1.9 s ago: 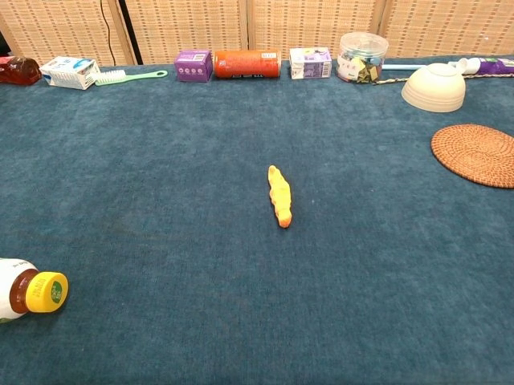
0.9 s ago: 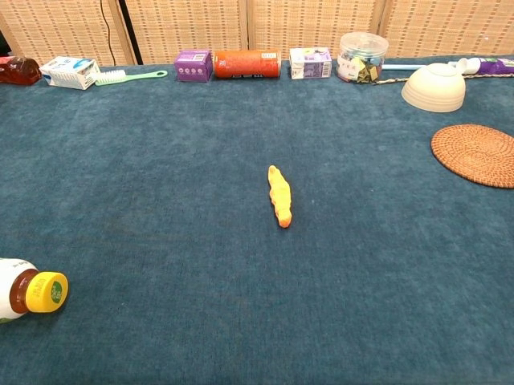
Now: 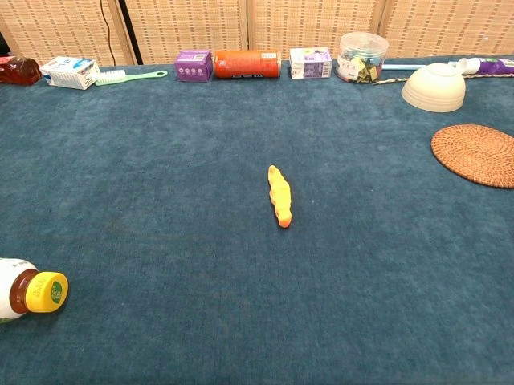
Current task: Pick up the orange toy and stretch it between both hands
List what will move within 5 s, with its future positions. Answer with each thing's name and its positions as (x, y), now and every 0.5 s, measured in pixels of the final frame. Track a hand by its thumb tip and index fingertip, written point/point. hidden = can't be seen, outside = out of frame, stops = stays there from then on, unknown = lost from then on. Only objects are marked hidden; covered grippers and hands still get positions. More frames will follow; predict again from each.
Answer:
orange stretchy toy: (280, 196) (280, 196) (280, 196) (280, 196) (280, 196) (280, 196) (280, 196) (280, 196) (276, 197) (269, 180) (252, 142)
left robot hand: outside (52, 116)/(92, 92) (135, 128)/(176, 105) (188, 145)/(230, 125) (225, 165)/(267, 147) (255, 176)/(290, 160) (264, 183)/(293, 171) (265, 187)/(286, 178) (266, 188)/(282, 181) (261, 170)/(276, 166) (243, 132)/(259, 128)

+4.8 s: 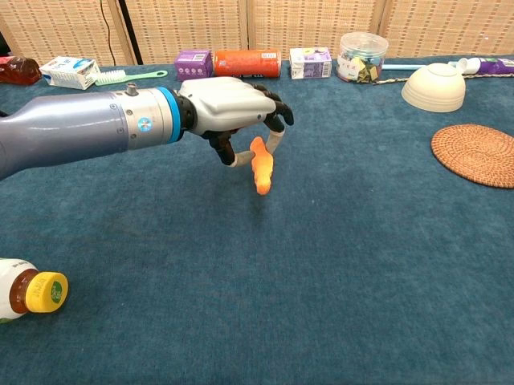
orange stretchy toy: (262, 164) (236, 107) (214, 62) (225, 32) (239, 8) (256, 11) (274, 18) (288, 31) (296, 38) (296, 42) (294, 46)
left robot hand: (253, 155)/(269, 152) (228, 97)/(244, 94) (206, 49)/(223, 45) (217, 20)/(236, 17) (228, 0)/(248, 0) (245, 0)/(265, 0) (267, 0)/(288, 0) (284, 3)/(304, 4) (292, 12)/(310, 14) (292, 15)/(311, 18) (289, 18)/(309, 22)
right robot hand: outside outside outside outside (458, 57)/(412, 44) (372, 72)/(335, 73) (347, 68)/(314, 79) (312, 64)/(284, 80) (294, 68)/(271, 85) (286, 74)/(267, 90) (285, 77)/(268, 94)

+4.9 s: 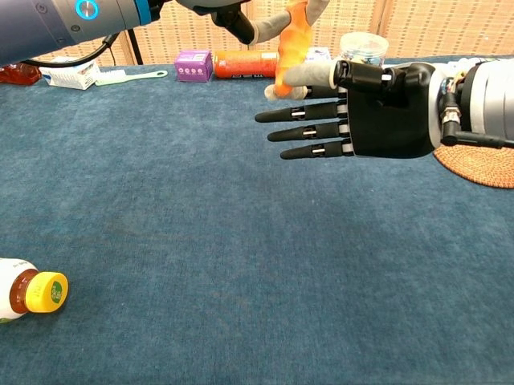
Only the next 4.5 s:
orange stretchy toy: (294, 46) (292, 47) (295, 52) (290, 52) (286, 55) (287, 59) (291, 62) (299, 66) (303, 71) (306, 79)
left robot hand: (289, 18)/(309, 22) (288, 21)/(308, 26) (290, 25)/(310, 29) (282, 16)/(299, 21) (267, 2)/(279, 5) outside outside outside outside outside
right robot hand: (286, 77)/(268, 93) (283, 79)/(267, 95) (285, 86)/(271, 102) (291, 90)/(275, 103) (304, 102)/(284, 109) (311, 104)/(292, 112) (321, 105)/(303, 113) (329, 104)/(312, 112) (333, 105)/(315, 113) (338, 109)/(320, 116)

